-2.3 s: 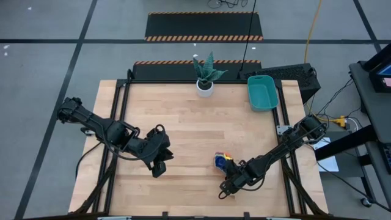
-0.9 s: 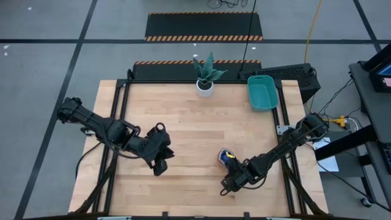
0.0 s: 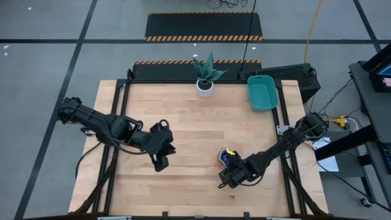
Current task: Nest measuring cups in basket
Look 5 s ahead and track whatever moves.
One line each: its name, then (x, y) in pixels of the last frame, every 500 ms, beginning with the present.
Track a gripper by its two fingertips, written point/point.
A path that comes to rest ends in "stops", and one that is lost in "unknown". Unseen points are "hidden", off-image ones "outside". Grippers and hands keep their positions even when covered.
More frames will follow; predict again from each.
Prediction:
blue measuring cup: (227, 158) (227, 159) (227, 159) (226, 158) (226, 158) (226, 158) (227, 156) (228, 153) (230, 150) stops
gray measuring cup: (227, 158) (226, 158) (226, 158) (226, 158) (226, 158) (226, 158) (227, 156) (228, 153) (230, 150) stops
orange measuring cup: (225, 160) (225, 160) (225, 160) (225, 160) (225, 160) (225, 160) (226, 158) (228, 155) (229, 152) stops
robot's left gripper: (175, 149)/(176, 152) (177, 144)/(177, 147) stops
robot's right gripper: (225, 173)/(234, 169) (229, 172)/(235, 169) (231, 173)/(238, 168) (231, 171)/(237, 166) (233, 171)/(237, 168) (233, 171)/(236, 168) (232, 170)/(236, 167) (232, 170)/(236, 167) (236, 162)/(240, 159) stops

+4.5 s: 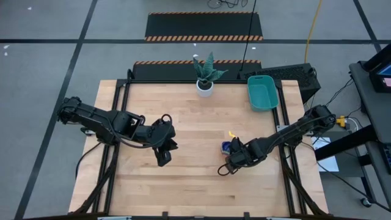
blue measuring cup: (229, 149) (229, 149) (230, 149) (230, 149) (230, 149) (230, 149) (230, 148) (227, 144) (229, 131) (241, 112) hidden
gray measuring cup: (229, 149) (229, 149) (229, 149) (230, 149) (230, 148) (230, 148) (229, 148) (227, 144) (229, 131) (241, 112) hidden
orange measuring cup: (228, 150) (228, 150) (229, 150) (229, 150) (229, 150) (229, 150) (229, 149) (226, 145) (228, 133) (240, 113) hidden
robot's right gripper: (235, 160)/(239, 157) (236, 160)/(240, 157) (235, 161)/(240, 158) (235, 162)/(241, 157) (235, 160)/(240, 156) (235, 160)/(239, 157) (235, 161)/(238, 158) (233, 157)/(237, 154) (234, 144)/(238, 142) (247, 123)/(252, 121) (254, 108)/(259, 107)

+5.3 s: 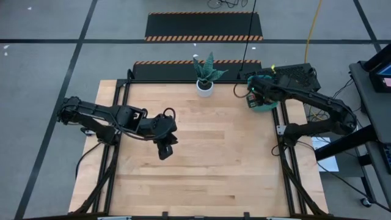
robot's left gripper: (177, 139)/(178, 142) (175, 140)/(176, 143) (175, 143)/(176, 145) (175, 142)/(176, 145) (175, 142)/(176, 145) (175, 142)/(176, 145) (175, 143)/(176, 145) (175, 142)/(176, 144) (176, 137)/(177, 140) (178, 127)/(178, 130) (179, 121)/(179, 121)
robot's right gripper: (261, 98)/(266, 97) (264, 88)/(269, 87) (260, 86)/(264, 86) (259, 89)/(263, 89) (259, 94)/(263, 94) (258, 100)/(263, 100) (257, 102)/(266, 102) (254, 99)/(264, 99) (247, 103)/(254, 102) (240, 101)/(242, 98) (238, 104)/(238, 104)

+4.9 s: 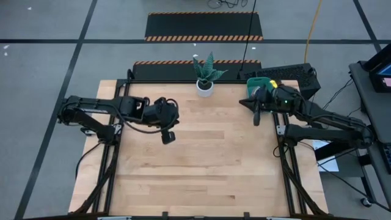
robot's left gripper: (179, 122)/(179, 122) (181, 116)/(181, 116) (173, 120)/(173, 120) (172, 116)/(172, 116) (172, 112)/(172, 112) stops
robot's right gripper: (239, 101)/(239, 101) (236, 112)/(236, 112) (238, 114)/(238, 114) (244, 120)/(244, 120) (245, 122)/(245, 122) (244, 129)/(244, 129) (244, 133)/(244, 133) (248, 135)/(248, 135) (247, 138)/(247, 138) stops

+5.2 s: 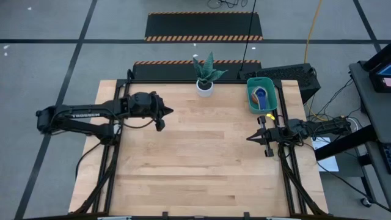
robot's left gripper: (173, 110)/(173, 111) (163, 111)/(163, 111) (151, 113)/(151, 113) (140, 112)/(140, 112) (149, 119)/(149, 119) (153, 128)/(153, 128) stops

